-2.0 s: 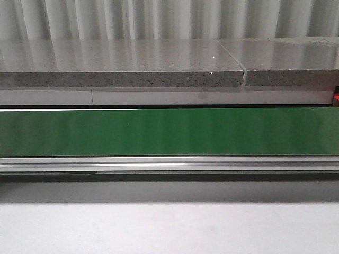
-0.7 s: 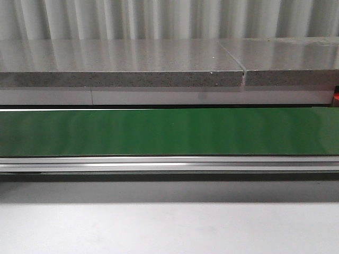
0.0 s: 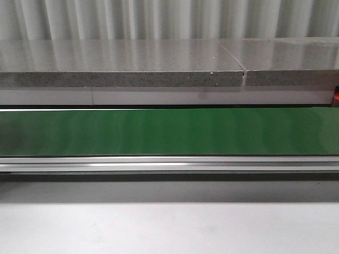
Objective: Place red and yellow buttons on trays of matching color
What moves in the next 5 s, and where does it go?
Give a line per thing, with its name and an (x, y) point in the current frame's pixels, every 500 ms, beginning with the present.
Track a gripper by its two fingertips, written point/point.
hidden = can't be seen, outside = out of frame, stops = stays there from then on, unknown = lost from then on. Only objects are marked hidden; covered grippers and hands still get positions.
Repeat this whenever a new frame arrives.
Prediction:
red mushroom push button: hidden hidden (0, 113) (15, 112) (33, 111) (53, 111) (73, 111) (93, 110) (114, 110) (136, 110) (157, 110)

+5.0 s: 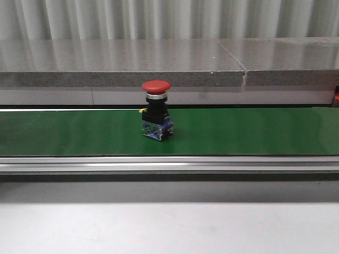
red mushroom push button: (157, 110) (177, 110) (198, 110) (219, 109) (239, 109) (261, 108) (281, 108) (302, 108) (320, 108) (334, 108) hidden
yellow mushroom push button: hidden hidden (0, 111) (8, 110) (26, 109) (47, 108) (66, 108) (85, 108) (105, 108) (124, 108) (145, 108)
robot's right gripper: outside outside outside outside outside outside outside outside (335, 103)/outside (324, 106)/outside outside

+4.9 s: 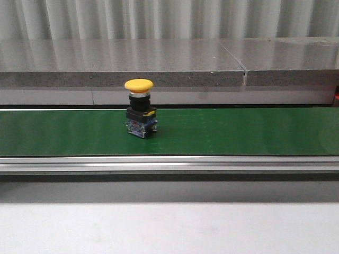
yellow mushroom push button: (141, 108) (159, 108) (179, 108) (198, 107) (218, 107) (238, 107) (260, 107) (281, 106) hidden hidden hidden
robot's right gripper: outside outside outside outside outside outside (306, 102)/outside (278, 107)/(311, 103) (291, 105)/(309, 104) outside outside

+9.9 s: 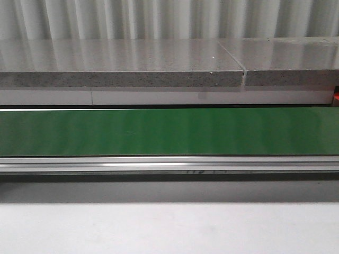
red mushroom push button: hidden hidden hidden hidden hidden hidden hidden hidden (0, 110) (6, 109) (12, 108)

